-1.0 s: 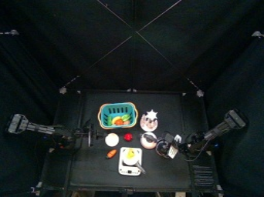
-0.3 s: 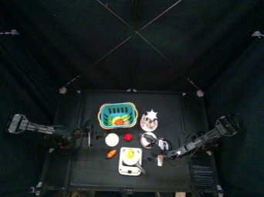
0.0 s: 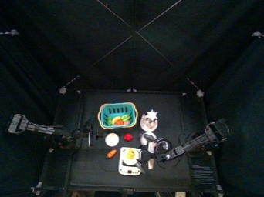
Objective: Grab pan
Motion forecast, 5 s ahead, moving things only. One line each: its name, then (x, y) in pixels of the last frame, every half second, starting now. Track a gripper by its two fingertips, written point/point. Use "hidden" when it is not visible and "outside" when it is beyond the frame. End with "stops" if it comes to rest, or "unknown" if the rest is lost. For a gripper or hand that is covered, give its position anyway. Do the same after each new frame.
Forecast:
yellow toy food: (131, 154) (131, 154) (131, 154) (131, 154) (130, 154) (130, 154) (133, 149) (136, 144) (139, 143) (140, 143) (141, 143)
robot's left gripper: (107, 135)/(107, 135) (107, 139)/(107, 140) (111, 138)/(110, 147) (111, 138)/(110, 148) (111, 138)/(110, 147) (112, 138)/(111, 147) (116, 140)/(115, 150) (121, 143)/(121, 152) (125, 145)/(125, 154) (127, 146)/(127, 154) (127, 147)/(127, 153)
robot's right gripper: (137, 160)/(137, 149) (134, 162)/(133, 151) (131, 161)/(131, 150) (130, 160)/(130, 150) (130, 160)/(130, 150) (129, 159)/(129, 150) (132, 154)/(133, 145) (136, 148)/(137, 140) (139, 147)/(141, 139) stops

